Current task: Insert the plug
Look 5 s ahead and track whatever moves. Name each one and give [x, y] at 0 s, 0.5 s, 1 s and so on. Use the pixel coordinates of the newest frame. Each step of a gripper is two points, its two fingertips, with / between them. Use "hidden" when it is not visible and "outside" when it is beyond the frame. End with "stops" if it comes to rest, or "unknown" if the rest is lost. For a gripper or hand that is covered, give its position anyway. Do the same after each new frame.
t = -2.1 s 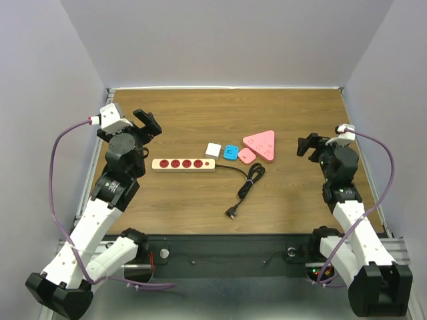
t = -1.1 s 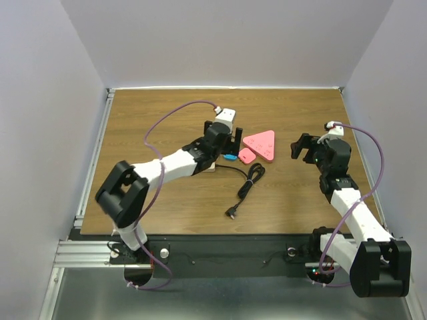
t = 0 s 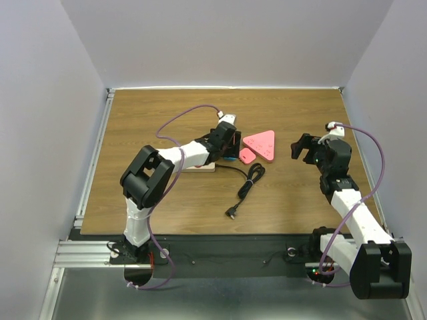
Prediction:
robot's left gripper: [222, 149]/[237, 151] [221, 152]/[236, 154] [221, 152]/[238, 154] [224, 153]/[241, 156] [223, 155]/[240, 159] [223, 158]/[241, 163] [222, 160]/[241, 164] [225, 160]/[245, 164] [226, 159]/[242, 163] [228, 159]/[241, 163] [226, 155]/[239, 159]
robot's right gripper: [292, 144]/[312, 146] [292, 144]/[312, 146] [292, 144]/[312, 147] [292, 145]/[312, 148] [292, 144]/[312, 147] [292, 145]/[312, 148] [291, 145]/[311, 148] [291, 145]/[311, 148] [290, 146]/[310, 149] [287, 144]/[307, 145] [271, 140]/[286, 141]

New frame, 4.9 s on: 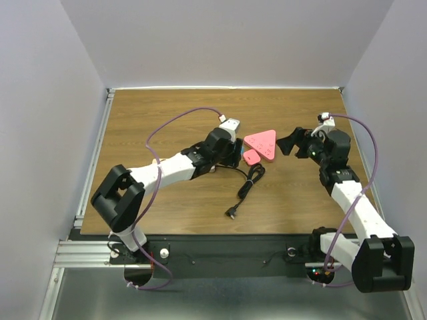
blue plug adapter: [237, 151] [235, 144] [234, 141] [233, 142] [232, 141] [243, 139] [246, 152] [247, 155] [248, 157] [250, 160] [251, 163]
robot's left gripper: [227, 153]/[241, 158] [227, 147]/[240, 150] [226, 146]/[240, 149] [226, 146]/[240, 149] [223, 147]/[239, 152] [218, 141]/[234, 149] [225, 147]/[236, 159] [232, 151]/[239, 163] [238, 157]/[242, 164] [242, 163]/[242, 164] [243, 166]/[243, 168]
robot's right gripper: [277, 140]/[293, 140] [244, 144]/[256, 148] [241, 137]/[251, 142] [233, 139]/[240, 142] [229, 139]/[231, 140] [244, 131]/[246, 131] [242, 150]/[243, 148] [243, 152]/[243, 151] [243, 153]/[243, 152] [244, 158]/[244, 156] [245, 159]/[245, 157]

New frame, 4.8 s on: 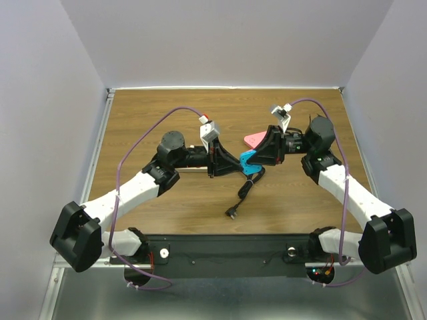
blue plug adapter: [251, 162] [252, 164] [252, 165] [248, 164] [241, 151] [237, 146] [237, 156] [237, 157] [234, 161] [227, 174] [224, 173]
robot's left gripper: [243, 165]/[243, 167] [243, 167]/[244, 170] [244, 168]/[244, 171] [244, 168]/[244, 172] [215, 145]/[228, 158] [175, 161]/[194, 157] [176, 170]/[194, 163] [177, 176]/[194, 168] [173, 172]/[190, 164] [171, 166]/[188, 157] [178, 159]/[188, 155]
robot's right gripper: [245, 158]/[244, 157] [245, 160]/[245, 158] [246, 161]/[245, 159] [245, 161]/[244, 159] [236, 146]/[237, 145] [232, 143]/[233, 142] [232, 153]/[233, 152] [232, 154]/[233, 153] [231, 157]/[233, 157] [219, 174]/[220, 173] [221, 178]/[223, 177]

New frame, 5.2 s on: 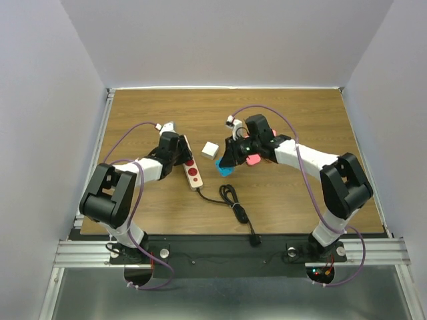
blue plug adapter: [225, 167] [214, 159] [206, 166] [203, 171] [202, 170] stops
robot's left gripper: [181, 158]/[192, 154] [188, 165]/[206, 161] [163, 159]/[182, 152] [156, 158]/[174, 149] stops
robot's right gripper: [219, 165]/[220, 164] [209, 159]/[212, 158] [201, 163]/[204, 162] [199, 168]/[202, 167] stops

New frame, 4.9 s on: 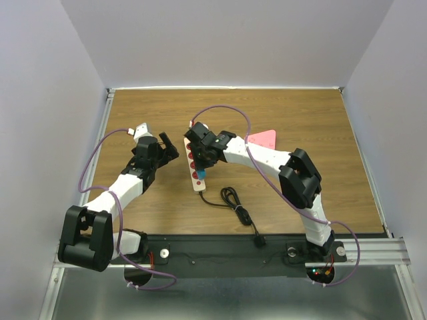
blue plug adapter: [200, 172] [198, 174] [197, 175] [200, 175] [210, 177] [221, 156] [223, 157] [223, 158] [225, 159] [228, 158] [229, 158]
robot's left gripper: [157, 158]/[175, 149] [157, 158]/[175, 149] [157, 157]/[175, 148] [157, 156]/[175, 148] [164, 156]/[182, 149] [180, 148]/[195, 147] [203, 146]/[212, 157] [220, 152]/[224, 168] [224, 161]/[225, 169] [227, 161]/[230, 166] [224, 163]/[228, 166]
robot's right gripper: [198, 167]/[201, 166] [197, 167]/[200, 167] [195, 171]/[198, 170] [197, 170]/[200, 169] [214, 171]/[217, 171] [212, 155]/[215, 155] [214, 154]/[215, 154] [217, 156]/[217, 156] [217, 157]/[217, 157] [220, 156]/[220, 155] [221, 156]/[222, 155]

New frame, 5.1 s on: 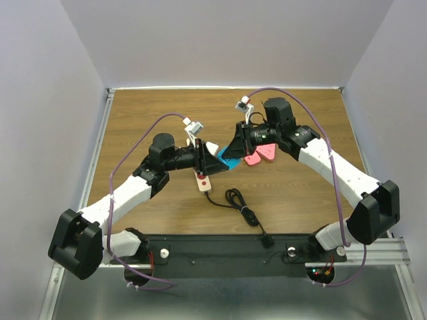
blue plug adapter: [230, 158] [228, 162] [230, 160] [230, 160] [232, 156] [230, 152] [217, 169] [214, 170] [209, 171] [206, 171] [206, 172]
robot's left gripper: [224, 164]/[228, 166] [224, 170]/[224, 170] [224, 168]/[224, 168] [224, 167]/[224, 167] [217, 156]/[223, 162] [184, 157]/[200, 154] [180, 160]/[197, 156] [183, 157]/[199, 154] [187, 152]/[198, 150] stops
robot's right gripper: [221, 156]/[222, 155] [222, 161]/[222, 160] [222, 163]/[223, 162] [223, 164]/[224, 162] [225, 160]/[227, 159] [223, 152]/[225, 151] [213, 171]/[216, 170] [210, 166]/[214, 166] [205, 168]/[208, 167] stops

